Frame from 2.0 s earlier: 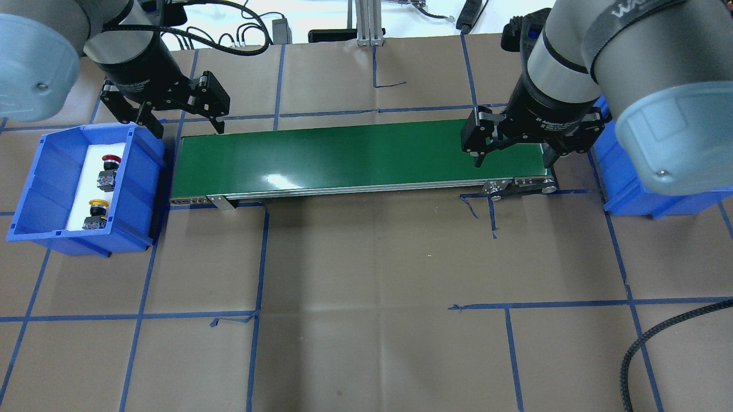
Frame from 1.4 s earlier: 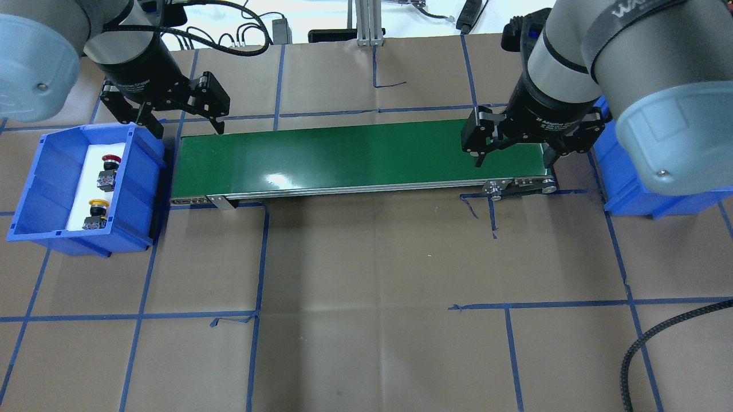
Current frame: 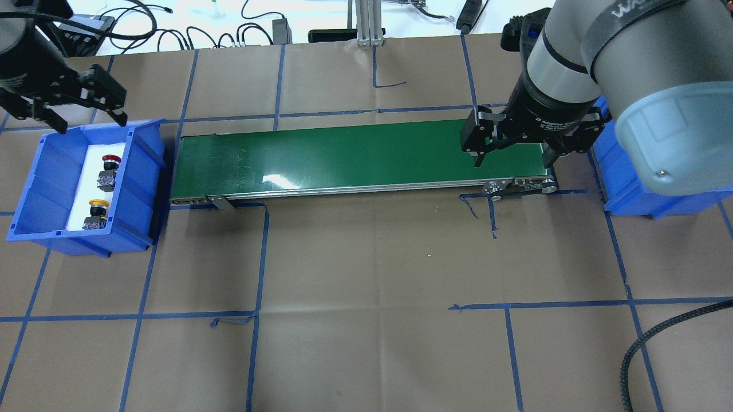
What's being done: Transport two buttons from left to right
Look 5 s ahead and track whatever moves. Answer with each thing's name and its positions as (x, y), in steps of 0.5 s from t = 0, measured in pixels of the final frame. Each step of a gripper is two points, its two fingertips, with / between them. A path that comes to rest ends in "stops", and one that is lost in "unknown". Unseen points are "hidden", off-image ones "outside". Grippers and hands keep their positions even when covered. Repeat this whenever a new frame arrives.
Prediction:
yellow-capped push button: (97, 214) (97, 214) (97, 214) (97, 214) (97, 214) (97, 214) (97, 214) (96, 214) (91, 210) (65, 193) (32, 157)
robot's left gripper: (71, 129)/(126, 122) outside/(35, 151) outside/(41, 169) (28, 188)/(72, 184) (58, 205)/(98, 203) (73, 212)/(111, 211) (82, 221)/(120, 219) (86, 224)/(118, 222) (90, 222)/(107, 221) (63, 202)/(82, 201) (19, 165)/(39, 164)

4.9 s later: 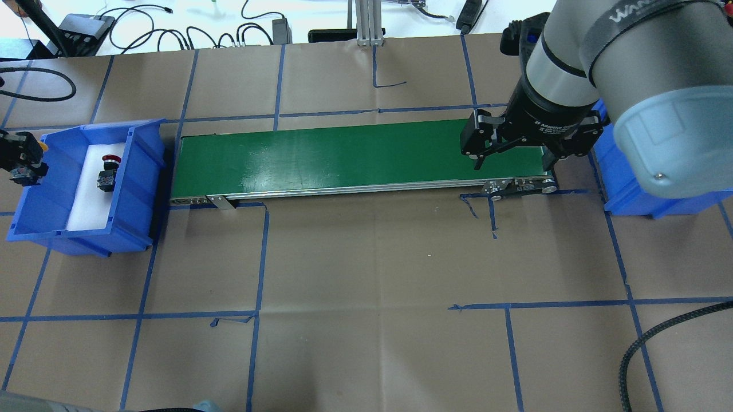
yellow-capped push button: (30, 164) (52, 136) (129, 129) (195, 133) (221, 149) (231, 155) (240, 155) (250, 155) (260, 154) (269, 154) (280, 153)
robot's left gripper: (26, 173)/(45, 172) (44, 141)/(63, 140) (131, 125)/(150, 124) (196, 138)/(214, 137) (219, 155)/(236, 155) (220, 161)/(239, 160) (195, 144)/(236, 142) (164, 117)/(211, 113) (124, 112)/(172, 108) (52, 122)/(99, 119) (36, 133)/(81, 132)

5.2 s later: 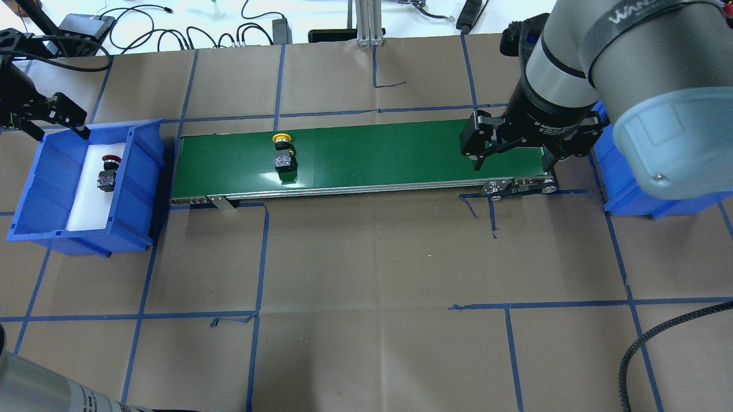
yellow-capped push button: (284, 153) (294, 152) (304, 152) (314, 151) (324, 150) (334, 150) (344, 149) (355, 148) (366, 147) (376, 146) (387, 146)
red-capped push button: (109, 173) (109, 173) (109, 173) (109, 173) (108, 172) (101, 167) (68, 148) (91, 144) (124, 142) (157, 142) (188, 155)
robot's left gripper: (42, 136)/(85, 135) (61, 153)/(101, 151) (82, 172)/(120, 171) (89, 176)/(127, 174) (94, 173)/(122, 172) (94, 167)/(110, 166) (60, 145)/(78, 144) (56, 139)/(74, 138) (107, 132)/(126, 132) (151, 139)/(170, 139) (187, 150)/(204, 151)
robot's right gripper: (479, 164)/(542, 166) (479, 164)/(542, 166) (479, 164)/(542, 166) (479, 164)/(542, 166) (479, 164)/(541, 166) (478, 164)/(541, 166) (480, 163)/(542, 166) (478, 160)/(540, 163) (478, 142)/(537, 146) (473, 119)/(526, 123) (469, 123)/(519, 127)

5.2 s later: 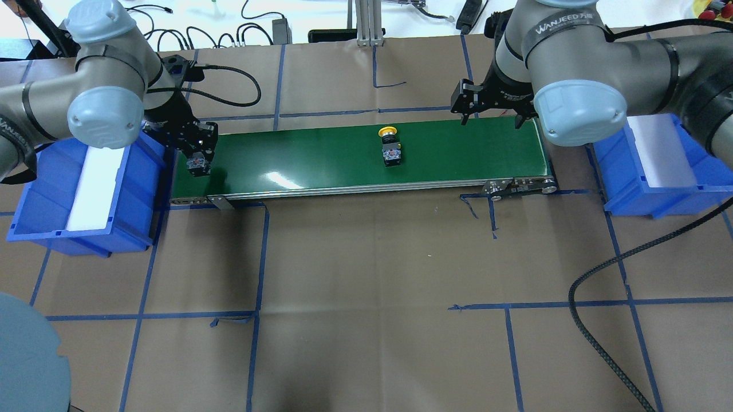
yellow-capped push button: (391, 145) (402, 145) (412, 144) (422, 143) (433, 143) (443, 142) (454, 141) (462, 142) (470, 143) (510, 112) (601, 101)
red-capped push button: (199, 159) (204, 163) (210, 163) (221, 161) (230, 160) (241, 159) (251, 158) (261, 158) (272, 157) (283, 157) (293, 156)
robot's left gripper: (193, 155)/(210, 156) (199, 162)/(215, 163) (192, 152)/(214, 153) (161, 118)/(204, 121) (143, 113)/(192, 112) (150, 129)/(205, 127) (159, 143)/(215, 140) (161, 141)/(216, 139) stops
robot's right gripper: (467, 120)/(516, 124) (458, 124)/(504, 128) (445, 124)/(489, 129) (444, 123)/(487, 129) (447, 121)/(488, 127) (438, 124)/(479, 132) (437, 131)/(477, 138) (442, 136)/(476, 142) (460, 145)/(478, 147) (491, 116)/(510, 118) (601, 88)/(621, 89)

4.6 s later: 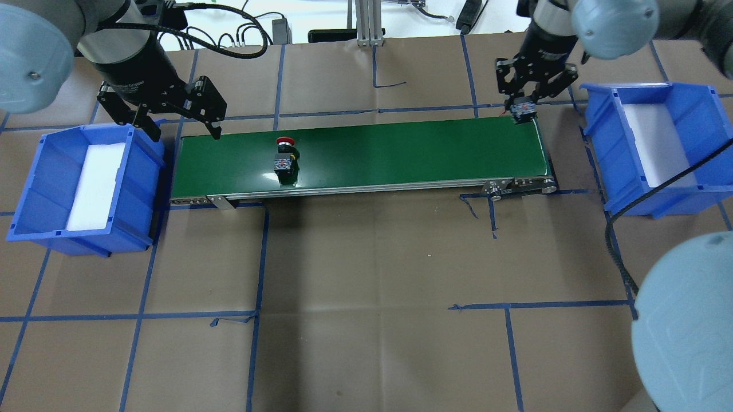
yellow-capped push button: (522, 103) (623, 101) (689, 113) (681, 148) (667, 163) (658, 172) stops
red-capped push button: (285, 157) (295, 156) (306, 155) (316, 154) (325, 154) (335, 153) (344, 153) (355, 152) (364, 151) (374, 150) (383, 150)
robot's right gripper: (510, 107)/(529, 108) (625, 89)/(646, 89) (678, 115)/(699, 115) (668, 155)/(688, 155) (654, 175)/(672, 175) (647, 178)/(667, 178) (640, 163)/(681, 164) (664, 137)/(713, 136) (643, 107)/(696, 102) (537, 94)/(590, 91) (485, 104)/(537, 103)

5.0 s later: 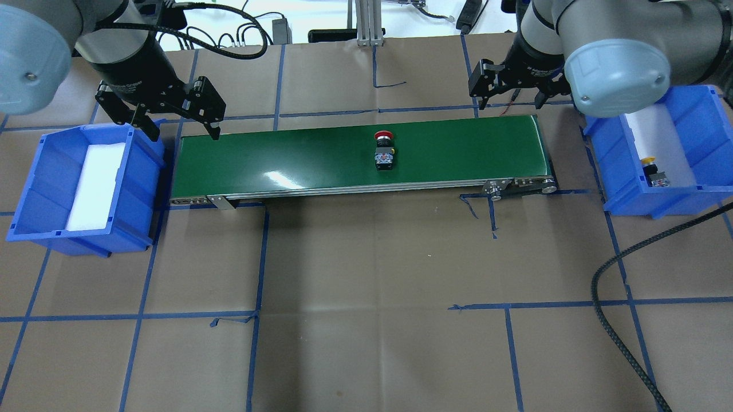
red-capped push button: (384, 150) (394, 149) (404, 149) (413, 148) (421, 147) (430, 147) (439, 147) (448, 147) (467, 146) (533, 110) (633, 81)
robot's right gripper: (484, 104)/(535, 104) (468, 110)/(516, 111) (461, 117)/(506, 119) (456, 121)/(500, 123) (450, 122)/(493, 125) (434, 124)/(476, 129) (431, 133)/(472, 137) (432, 141)/(471, 145) (447, 155)/(465, 156) (497, 121)/(517, 121) (624, 76)/(645, 74)

